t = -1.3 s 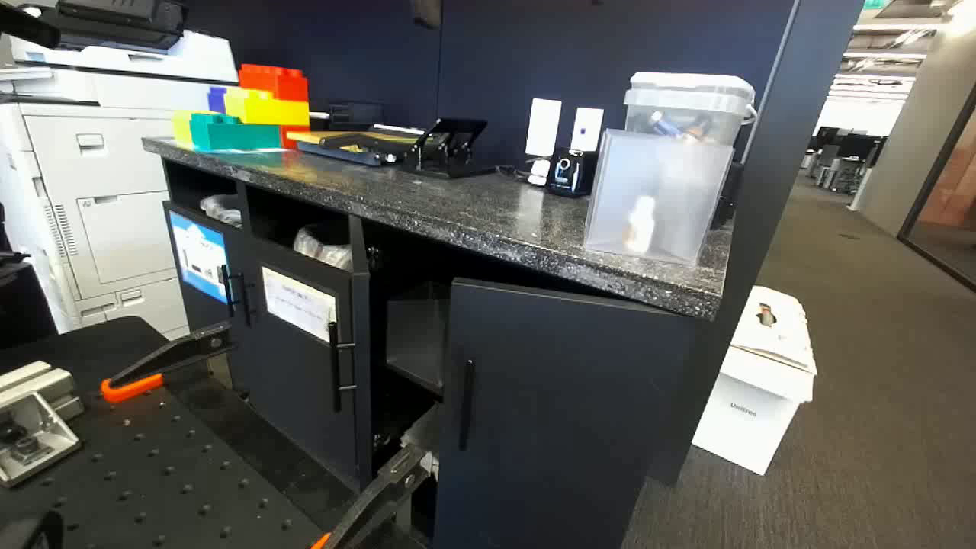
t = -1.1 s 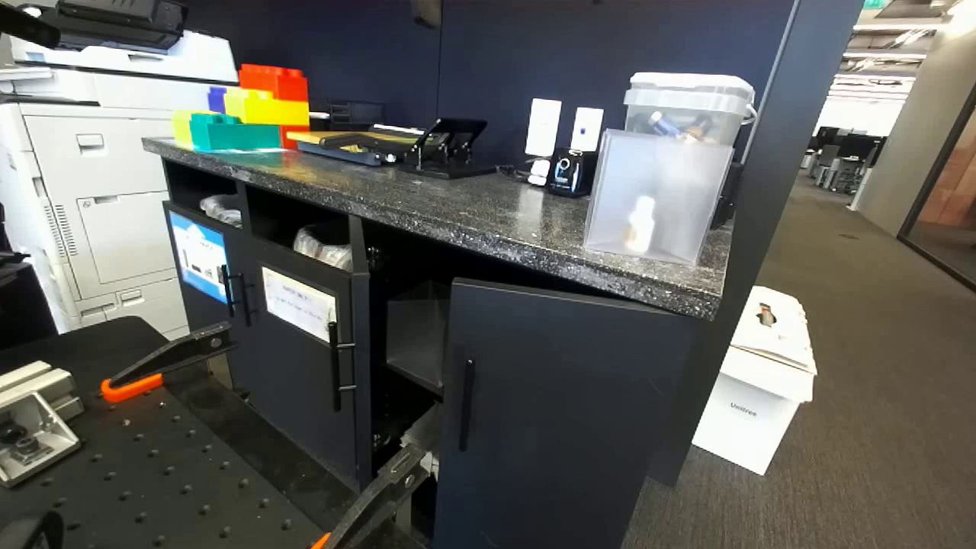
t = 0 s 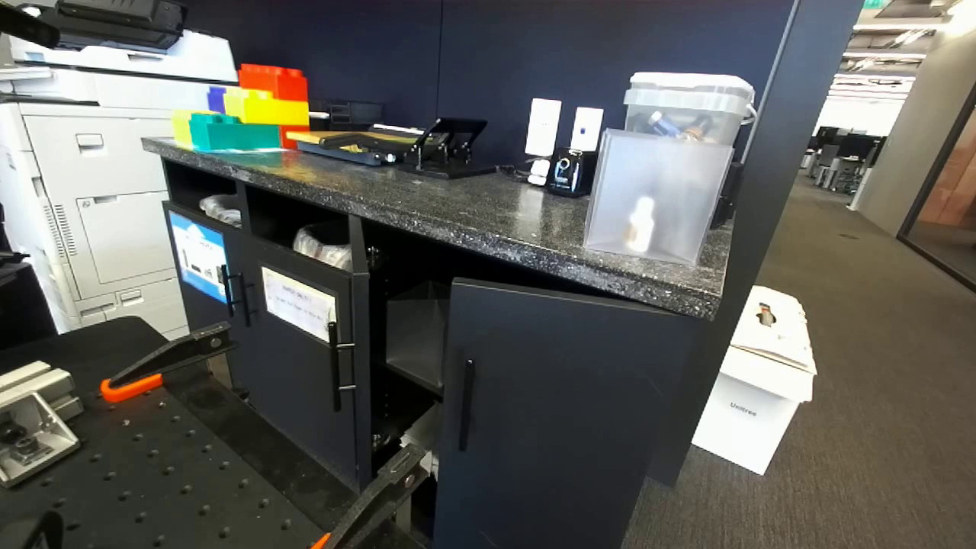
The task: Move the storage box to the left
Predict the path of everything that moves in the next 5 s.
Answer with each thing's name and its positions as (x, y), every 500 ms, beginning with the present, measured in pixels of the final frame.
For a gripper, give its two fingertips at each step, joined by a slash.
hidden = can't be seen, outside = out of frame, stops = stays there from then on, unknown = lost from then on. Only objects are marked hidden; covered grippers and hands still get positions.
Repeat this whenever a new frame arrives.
translucent plastic storage box: (657, 197) (657, 197) (657, 197) (657, 197) (657, 198) (651, 198) (639, 197) (583, 151) (454, 136) (430, 150) (434, 156)
gripper: outside (625, 56)/(557, 56) (632, 107)/(572, 104) (630, 127)/(574, 123) (620, 147)/(571, 142) (605, 163)/(585, 162) (604, 159)/(599, 159) (555, 110)/(551, 110) (433, 102)/(430, 101) (403, 118)/(400, 118) (423, 110)/(407, 110)

